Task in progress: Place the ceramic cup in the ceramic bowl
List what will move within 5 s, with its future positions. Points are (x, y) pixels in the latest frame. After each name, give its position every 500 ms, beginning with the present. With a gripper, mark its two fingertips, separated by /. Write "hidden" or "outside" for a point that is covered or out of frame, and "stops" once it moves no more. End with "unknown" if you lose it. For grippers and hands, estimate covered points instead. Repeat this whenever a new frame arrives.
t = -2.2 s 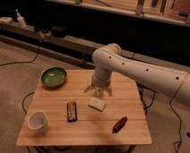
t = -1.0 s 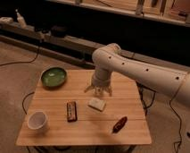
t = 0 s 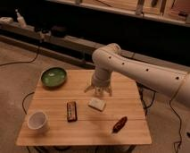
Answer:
robot's right gripper: (109, 98)/(87, 95) (109, 98)/(87, 95) (103, 96)/(82, 97) (87, 94)/(66, 104) (85, 94)/(65, 104) (72, 97)/(53, 106) (72, 97)/(53, 106) (63, 104)/(42, 110) (63, 109)/(42, 114) (59, 111)/(39, 117) (59, 112)/(38, 118)

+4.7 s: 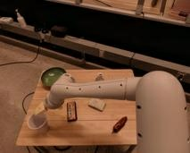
white ceramic cup: (38, 122) (38, 122) (38, 122) (39, 122) (38, 119) (42, 112) (56, 103) (61, 97) (62, 92) (66, 81) (66, 74)
robot's right gripper: (59, 111)/(38, 117) (58, 112)/(37, 119) (57, 115)/(36, 122) (52, 120)/(38, 125) (46, 120)/(43, 122) (49, 114)/(47, 115) (66, 106)/(63, 106) (68, 105)/(66, 105) (70, 96)/(68, 96) (73, 85)/(71, 85) (72, 78)/(70, 78)

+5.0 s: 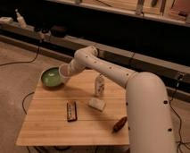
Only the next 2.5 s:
white ceramic cup: (66, 74) (56, 74) (56, 74) (56, 74) (55, 72) (52, 74)
robot's right gripper: (72, 78)/(70, 78) (62, 78)/(60, 78) (63, 78)/(61, 78) (62, 78)/(60, 78) (65, 76)/(58, 76) (66, 76)/(50, 78)

